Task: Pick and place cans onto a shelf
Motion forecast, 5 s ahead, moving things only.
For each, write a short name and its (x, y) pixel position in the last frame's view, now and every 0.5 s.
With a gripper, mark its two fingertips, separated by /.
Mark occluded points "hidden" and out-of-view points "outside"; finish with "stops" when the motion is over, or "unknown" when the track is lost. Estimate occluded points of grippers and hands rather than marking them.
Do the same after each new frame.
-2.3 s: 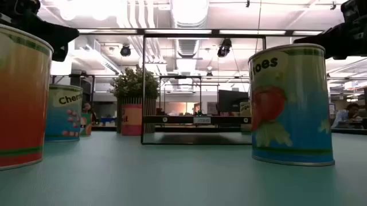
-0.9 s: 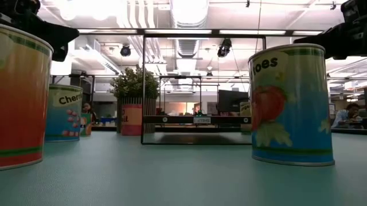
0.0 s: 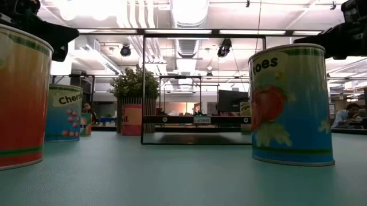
robot's left gripper: (75, 32)/(75, 32) (75, 14)/(75, 14) outside outside outside (130, 18)/(130, 18) (141, 58)/(141, 58) (141, 79)/(142, 78) (138, 86)/(142, 87) (133, 92)/(143, 91) (130, 99)/(142, 99)
robot's right gripper: (293, 52)/(293, 52) (293, 49)/(293, 49) (293, 31)/(293, 31) outside outside outside outside outside stops

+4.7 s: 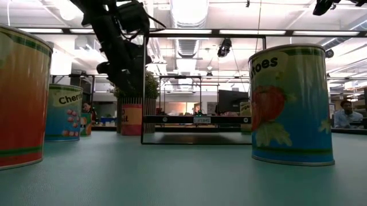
pink and orange can: (132, 120) (132, 120) (132, 120) (132, 120) (132, 120) (132, 120) (132, 120) (132, 120) (134, 106) (150, 48) (173, 65)
robot's left gripper: (131, 95)/(142, 95) (130, 99)/(142, 100) (127, 103)/(139, 104) (128, 104)/(141, 106) (127, 104)/(141, 106) (126, 103)/(143, 106) (128, 106)/(144, 109) (130, 107)/(142, 110) (123, 98)/(134, 100) (152, 35)/(154, 29) (173, 54)/(176, 53)

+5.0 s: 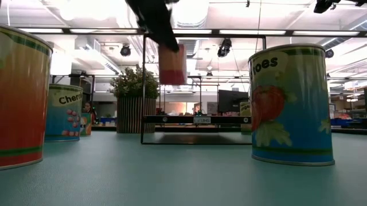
pink and orange can: (173, 65) (175, 83) (176, 88) (177, 93) (177, 98) (177, 99) stops
robot's left gripper: (173, 54)/(176, 53) (174, 70)/(181, 71) (171, 79)/(178, 81) (180, 81)/(183, 82) (179, 84)/(181, 85) (178, 85)/(181, 86) (177, 85)/(180, 87) (178, 85)/(181, 86) (178, 71)/(181, 71) (175, 15)/outside (143, 15)/(149, 0)

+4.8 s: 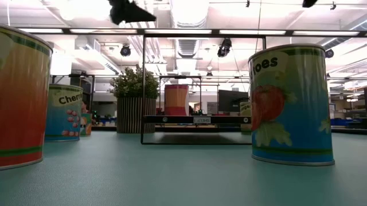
robot's left gripper: (153, 17)/outside (139, 12)/(143, 0) (136, 10)/(140, 1) (136, 9)/(140, 1) (136, 10)/(140, 2) (136, 11)/(139, 4) (136, 12)/(139, 4) (136, 13)/(139, 6) (135, 15)/(138, 8) stops
robot's right gripper: outside (254, 22)/(254, 22) (258, 63)/(258, 63) (257, 85)/(258, 85) (244, 97)/(257, 98) (240, 104)/(256, 104) (240, 93)/(256, 94) (238, 100)/(255, 101) (237, 98)/(254, 100) (239, 105)/(256, 106) (242, 107)/(256, 108)

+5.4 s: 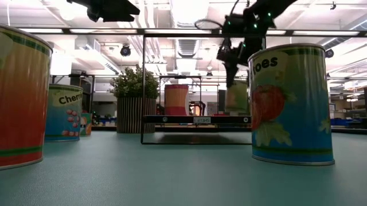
green can: (237, 97) (214, 92) (194, 94) (185, 102) (185, 103) (186, 104) (186, 104) (183, 104) (179, 104) hidden hidden
robot's left gripper: (133, 18)/(138, 12) (132, 13)/(136, 7) (124, 9)/(128, 3) (124, 10)/(127, 4) (124, 11)/(127, 4) (124, 11)/(127, 5) (124, 12)/(127, 6) (124, 12)/(127, 6) (124, 12)/(127, 6) (124, 13)/(127, 6) (126, 16)/(129, 9)
robot's right gripper: (227, 85)/(242, 88) (206, 81)/(220, 85) (188, 84)/(201, 87) (179, 91)/(191, 93) (177, 92)/(192, 95) (187, 73)/(200, 76) (202, 92)/(205, 92) (192, 95)/(192, 95) (186, 93)/(187, 93) (199, 63)/(200, 63) (238, 59)/(239, 59)

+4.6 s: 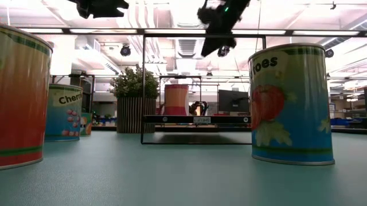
white carrot can: hidden hidden hidden hidden hidden hidden hidden (247, 82) (216, 78) (203, 93) (203, 97)
robot's right gripper: (203, 55)/(203, 55) (251, 66)/(251, 67) (288, 94)/(289, 94) (281, 100)/(291, 99) (275, 112)/(294, 109) (279, 120)/(294, 116) (273, 107)/(287, 106) (239, 68)/(249, 74) (211, 70)/(216, 75) (201, 85)/(205, 89) (201, 88)/(204, 92)

